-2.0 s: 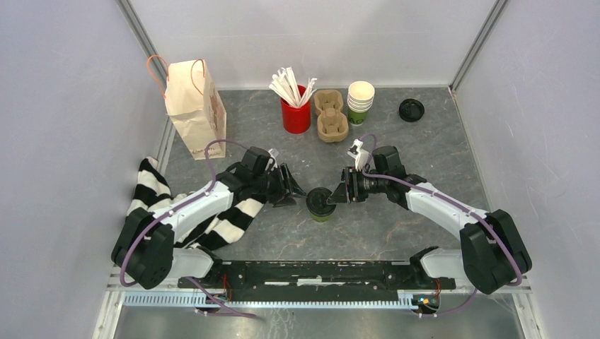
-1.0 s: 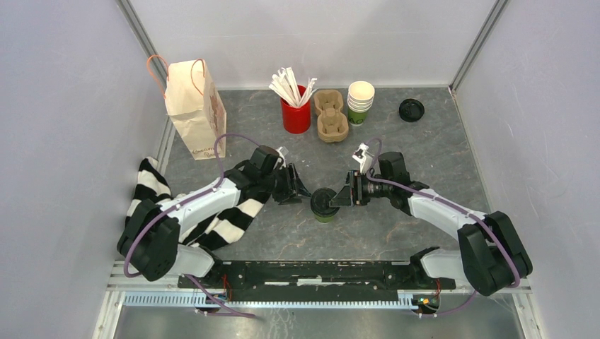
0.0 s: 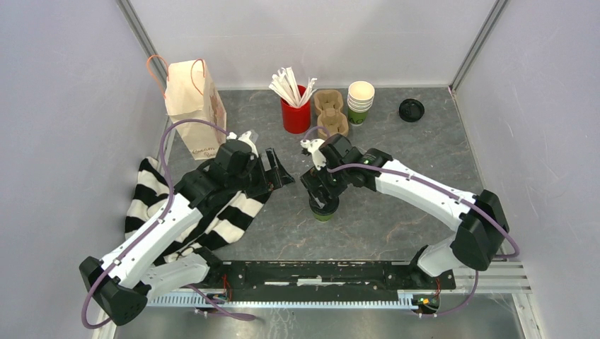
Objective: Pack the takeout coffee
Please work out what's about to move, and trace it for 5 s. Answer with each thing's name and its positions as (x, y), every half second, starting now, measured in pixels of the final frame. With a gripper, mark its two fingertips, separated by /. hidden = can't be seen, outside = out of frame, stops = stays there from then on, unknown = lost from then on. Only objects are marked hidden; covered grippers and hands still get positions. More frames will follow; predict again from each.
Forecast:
green coffee cup with black lid: (323, 204) (323, 204) (323, 204) (326, 203) (328, 203) (341, 194) (372, 182) (392, 179) (401, 181) stops
robot's left gripper: (271, 187)/(293, 180) (269, 191)/(291, 184) (270, 192)/(291, 185) (270, 192)/(291, 185) (269, 192)/(291, 185) (269, 192)/(290, 185) (270, 188)/(292, 181) (290, 160)/(313, 155) (292, 146)/(315, 148) (287, 146)/(310, 148) (281, 138)/(305, 140)
robot's right gripper: (313, 202)/(332, 186) (310, 204)/(329, 186) (309, 204)/(328, 185) (315, 202)/(335, 185) (317, 204)/(336, 188) (320, 202)/(338, 188) (356, 178)/(378, 172) (385, 173)/(411, 171) (391, 178)/(418, 176) (396, 167)/(425, 164) (385, 147)/(413, 143)

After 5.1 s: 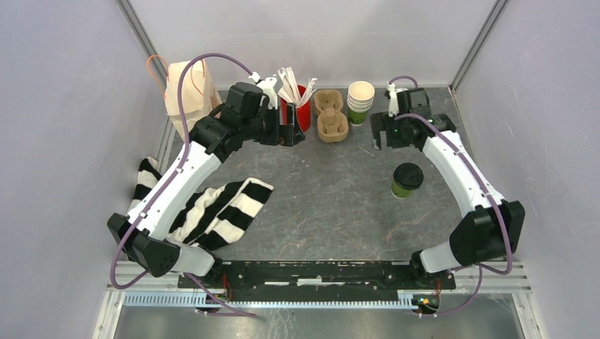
brown pulp cup carrier: (330, 115) (330, 115) (330, 115) (330, 115) (330, 115) (330, 115) (330, 115) (330, 115) (330, 114) (332, 116) (336, 129)
brown pulp cup carrier: (330, 117) (330, 117) (330, 117) (330, 117) (330, 117) (330, 117) (330, 117) (330, 116) (330, 115) (332, 117) (336, 130)
robot's left gripper: (280, 135)/(304, 138) (277, 132)/(302, 134) (271, 137)/(296, 140) (263, 135)/(289, 139) (260, 137)/(286, 141) stops
robot's right gripper: (374, 145)/(401, 141) (346, 133)/(361, 140) (346, 131)/(354, 139) (343, 129)/(351, 137) (341, 128)/(349, 135) (327, 117)/(341, 115) (320, 126)/(333, 124) (317, 123)/(327, 123) (318, 122)/(323, 123) (322, 123)/(325, 124) (327, 138)/(330, 138)

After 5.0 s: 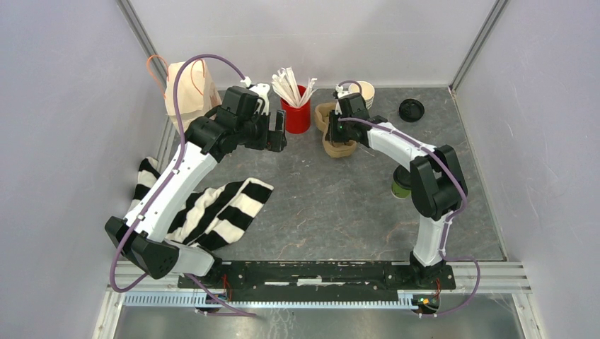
brown pulp cup carrier: (336, 129) (339, 133) (341, 133) (339, 134) (339, 135) (330, 151) (302, 151) (298, 152) (292, 150) (293, 146) (295, 139)
robot's left gripper: (258, 139)/(285, 143) (259, 140)/(285, 144) (260, 140)/(286, 145) (261, 141)/(287, 145) (262, 141)/(288, 145) (268, 134)/(288, 130) (270, 136)/(284, 125) (268, 136)/(280, 125) (271, 140)/(274, 137) (273, 135)/(273, 135) (262, 128)/(262, 128)
robot's right gripper: (328, 137)/(331, 137) (332, 137)/(335, 137) (334, 137)/(337, 137) (334, 125)/(336, 125) (338, 131)/(340, 130) (339, 168)/(341, 167) (317, 169)/(317, 167) (314, 169)/(314, 168) (311, 169)/(312, 167) (315, 175)/(327, 161) (327, 139)/(340, 140)

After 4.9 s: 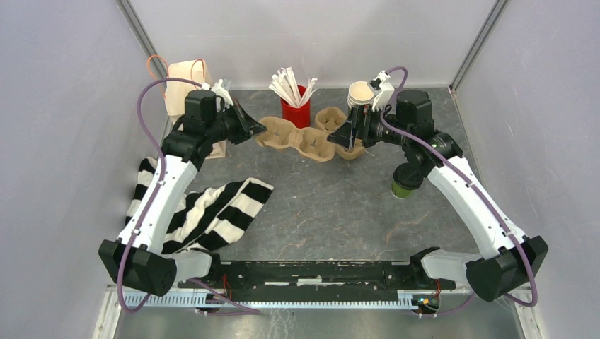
brown pulp cup carrier: (295, 139) (292, 139) (292, 140) (294, 138) (296, 138) (314, 134) (327, 122) stops
paper bag with orange handles: (196, 110) (196, 110) (196, 110) (196, 110) (196, 110) (196, 110) (196, 110) (196, 110) (205, 111) (226, 115) (243, 120)
robot's left gripper: (265, 129)/(265, 129) (261, 127)/(261, 127) (262, 127)/(262, 127) (263, 126)/(263, 126) (263, 126)/(266, 125) (251, 130)/(268, 122) (210, 103)/(234, 89) (171, 69)/(195, 49) (187, 70)/(197, 65) (208, 74)/(208, 74) (212, 74)/(212, 74)
robot's right gripper: (328, 138)/(345, 133) (330, 151)/(337, 158) (330, 145)/(331, 151) (331, 146)/(331, 151) (332, 147)/(332, 147) (339, 151)/(339, 151) (359, 123)/(359, 123) (363, 131)/(363, 131) (362, 129)/(362, 129) (353, 128)/(353, 128) (349, 126)/(349, 126)

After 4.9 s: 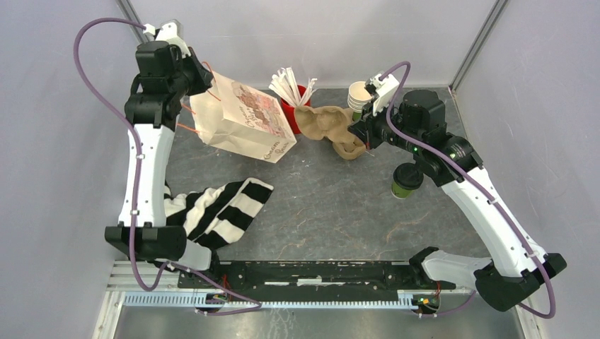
brown pulp cup carrier: (327, 124) (340, 112) (354, 101) (377, 99) (383, 118) (384, 131) (384, 137) (389, 140) (396, 149) (381, 169) (375, 179)
paper bag with orange handles: (241, 118) (272, 147) (303, 175) (328, 194) (330, 196) (339, 192) (342, 191) (344, 190) (334, 177) (320, 172) (316, 173)
robot's left gripper: (211, 74)/(211, 74) (264, 102)/(264, 102) (322, 156)/(322, 156) (331, 165)/(341, 177) (294, 172)/(310, 172) (289, 191)/(297, 187) (285, 194)/(297, 188) (304, 182)/(309, 179) (293, 157)/(293, 157) (280, 158)/(280, 158) (277, 164)/(277, 164)
robot's right gripper: (349, 126)/(349, 126) (354, 112)/(354, 112) (377, 109)/(377, 109) (399, 110)/(399, 110) (410, 131)/(410, 131) (411, 143)/(411, 143) (414, 148)/(414, 148) (414, 152)/(414, 152) (436, 164)/(436, 164) (407, 182)/(407, 182) (406, 188)/(406, 188)

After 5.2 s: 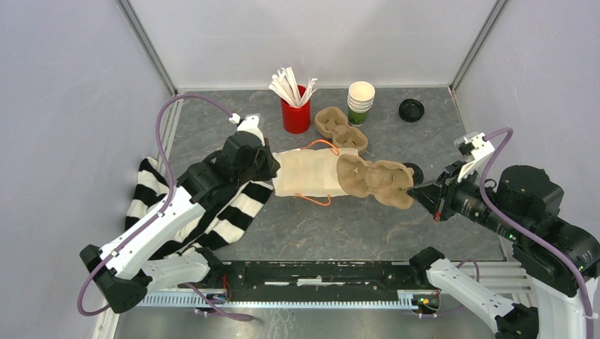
brown pulp cup carrier: (375, 181) (344, 177) (333, 169) (326, 167) (321, 168) (318, 168) (317, 169) (314, 169) hidden hidden hidden
paper bag with orange handles: (316, 172) (318, 174) (323, 171) (324, 170) (325, 169) (324, 168) (321, 165) (318, 158) (313, 156) stops
robot's left gripper: (278, 164)/(278, 164) (281, 166)/(281, 166) (287, 169)/(287, 169) (289, 168)/(289, 168) (292, 166)/(292, 166) (291, 166)/(291, 166) (287, 162)/(287, 162) (285, 160)/(285, 160) (280, 160)/(297, 152) (255, 131)/(282, 124) (285, 108)/(307, 103)
robot's right gripper: (406, 187)/(406, 187) (375, 180)/(375, 180) (361, 168)/(361, 168) (345, 164)/(345, 164) (332, 161)/(332, 161) (327, 156)/(327, 156) (330, 147)/(339, 144) (340, 131)/(367, 122) (347, 138)/(374, 134) (333, 146)/(354, 143) (303, 143)/(316, 147)

